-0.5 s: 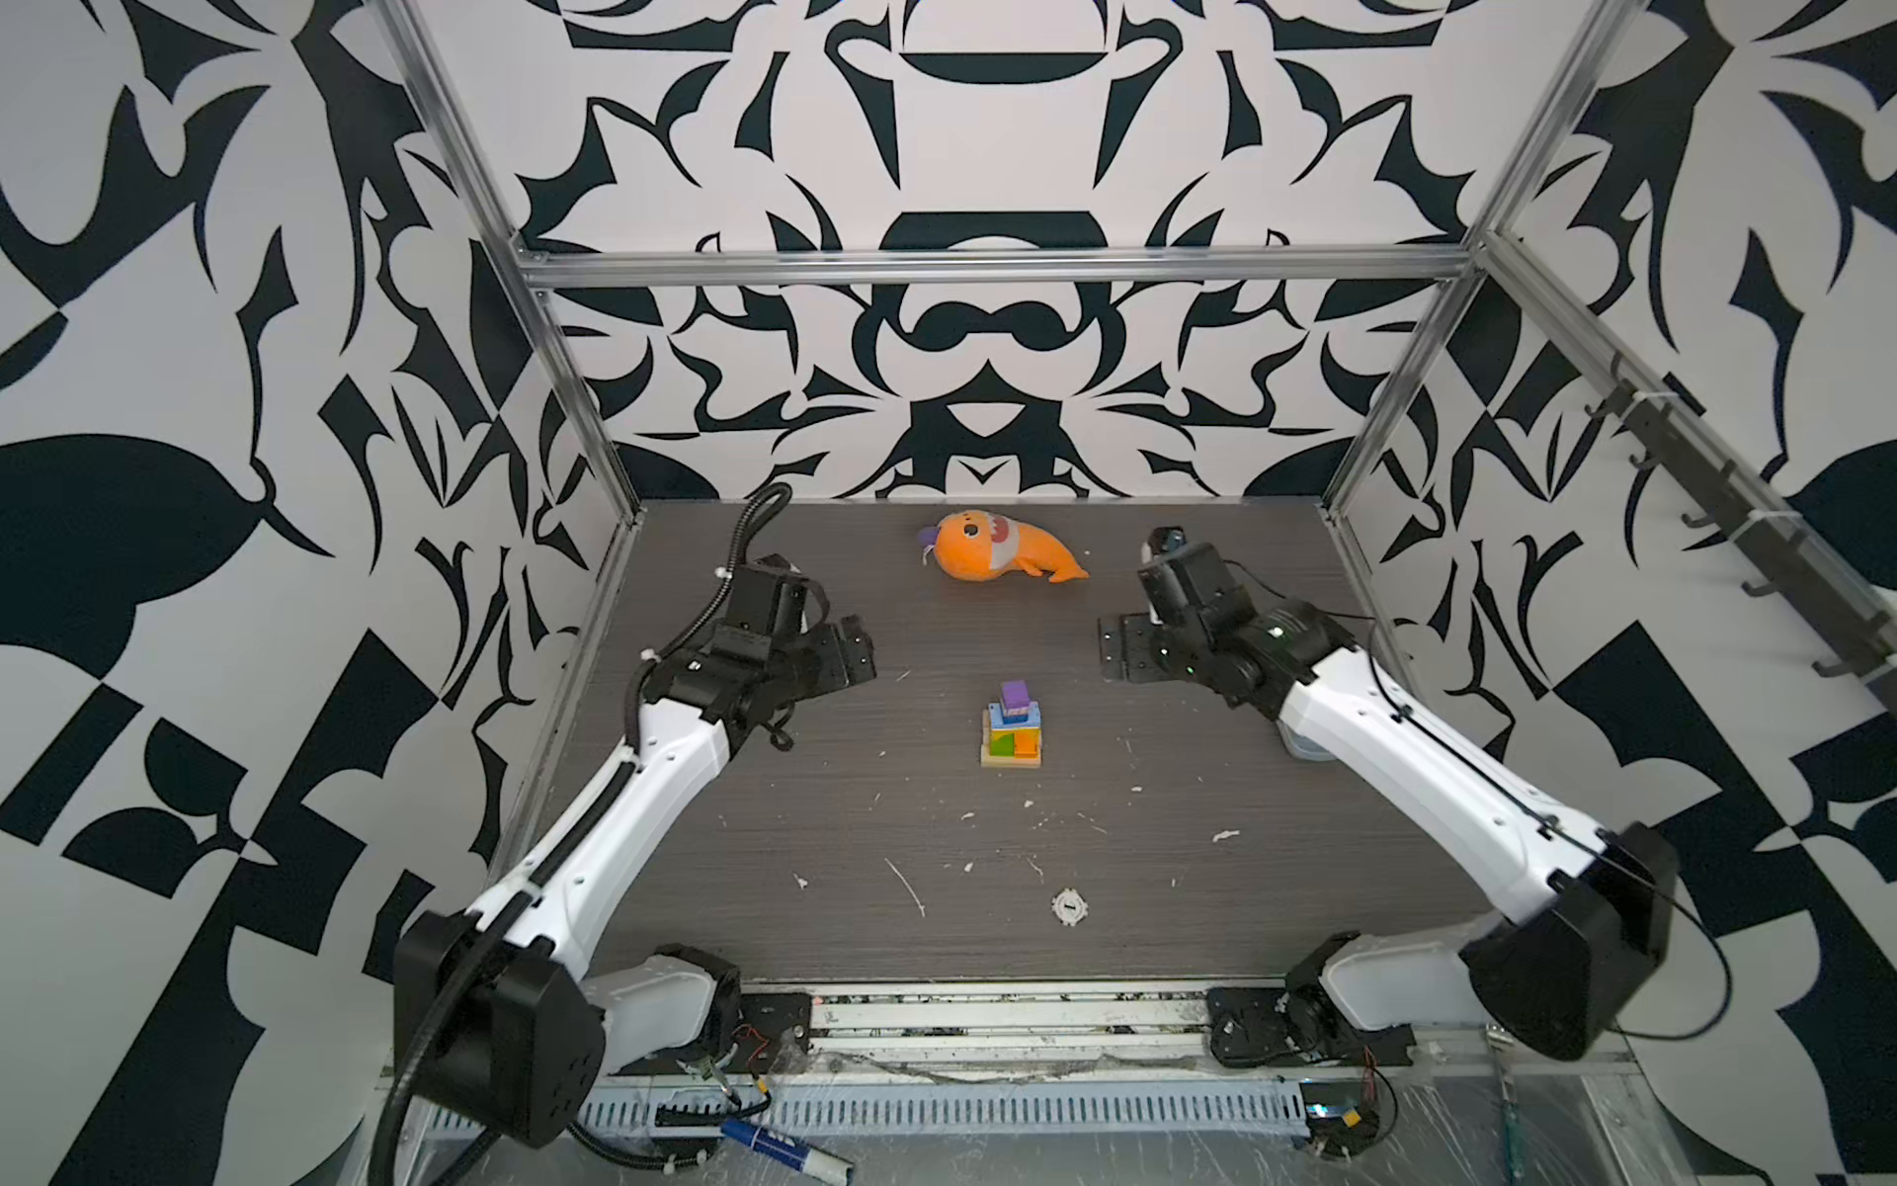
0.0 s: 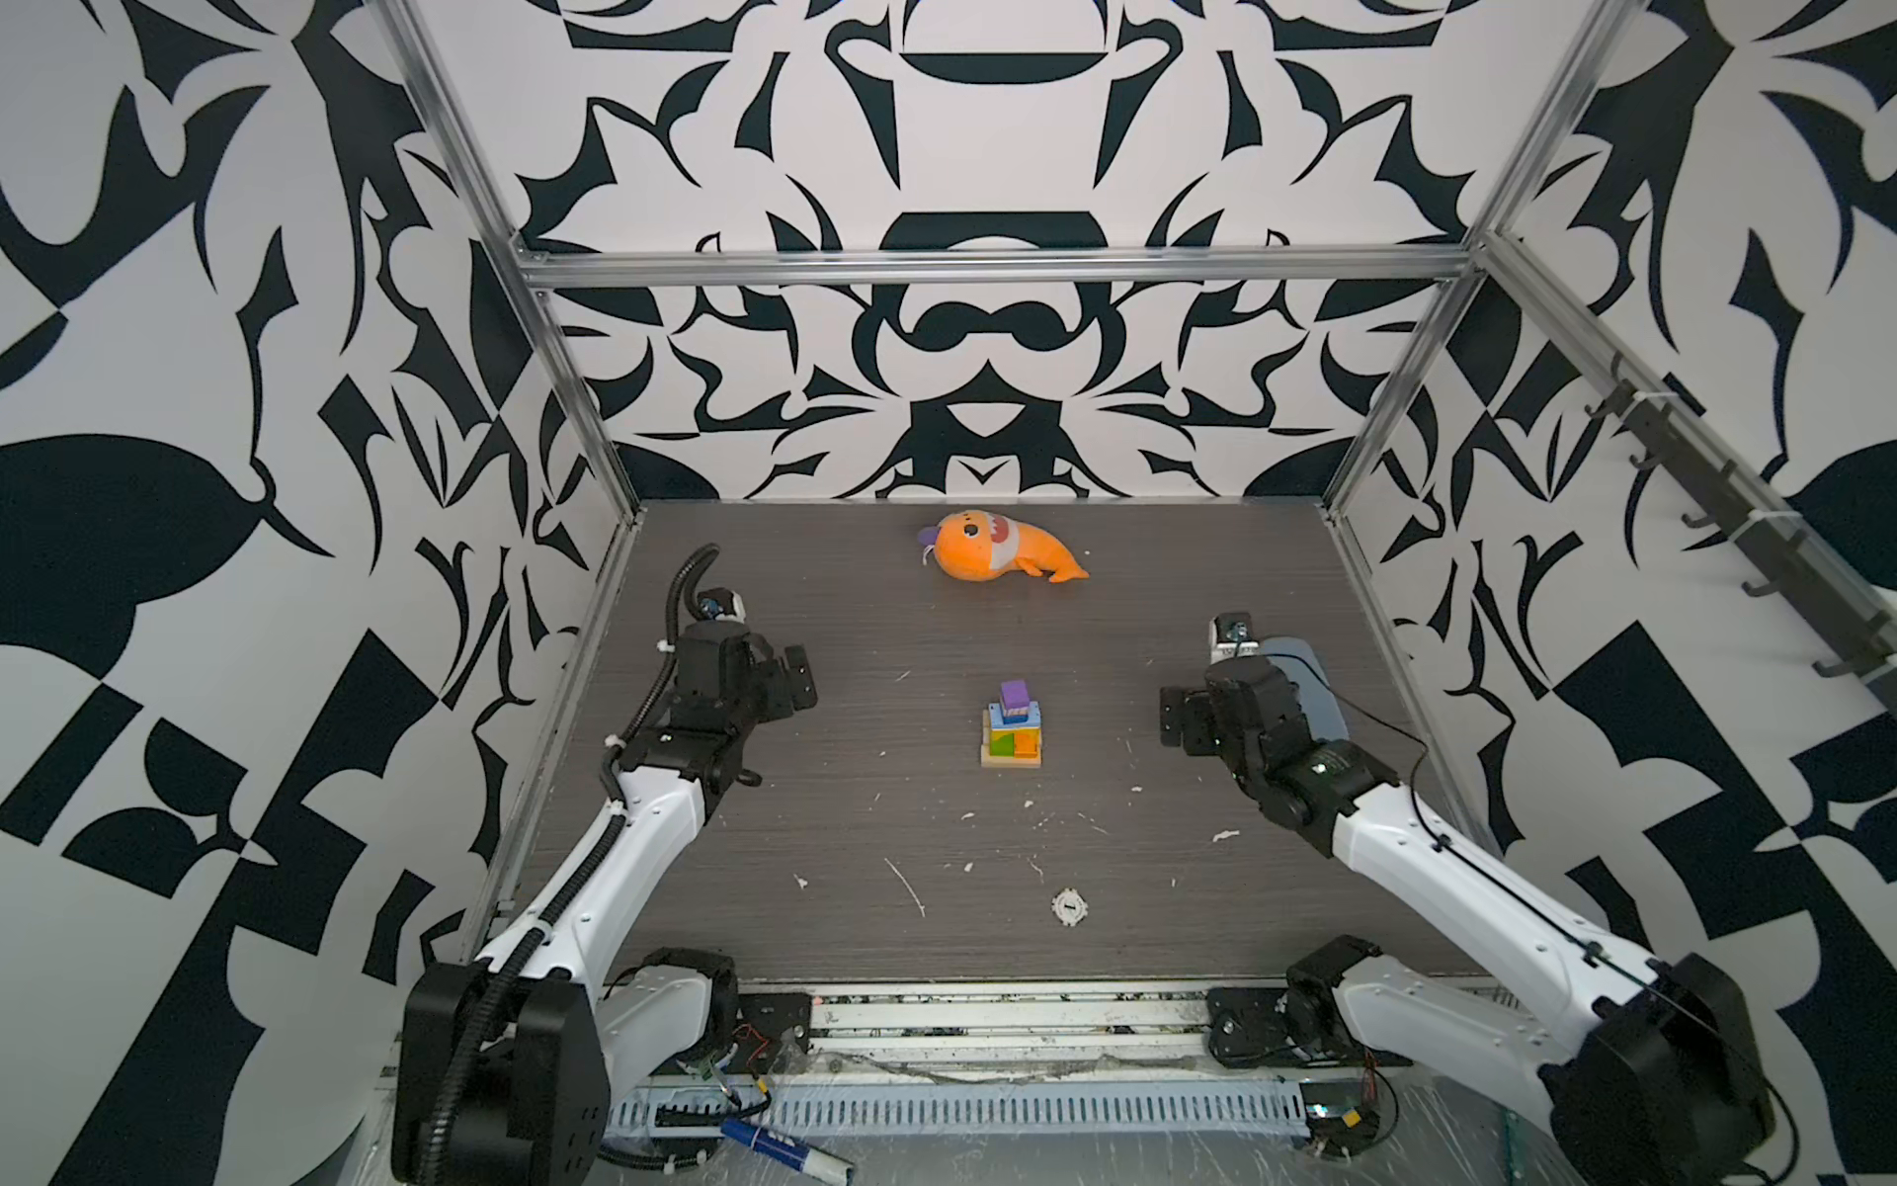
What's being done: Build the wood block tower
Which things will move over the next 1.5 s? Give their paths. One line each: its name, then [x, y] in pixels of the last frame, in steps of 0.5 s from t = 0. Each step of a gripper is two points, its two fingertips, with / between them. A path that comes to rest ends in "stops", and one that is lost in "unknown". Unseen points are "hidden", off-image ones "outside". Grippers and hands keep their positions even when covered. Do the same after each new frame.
robot's left gripper: [729, 674]/[806, 657] [699, 702]/[772, 690] [686, 690]/[755, 676] [678, 683]/[749, 665]
robot's right gripper: [1170, 693]/[1253, 691] [1187, 696]/[1267, 691] [1198, 693]/[1277, 693] [1214, 678]/[1290, 686]

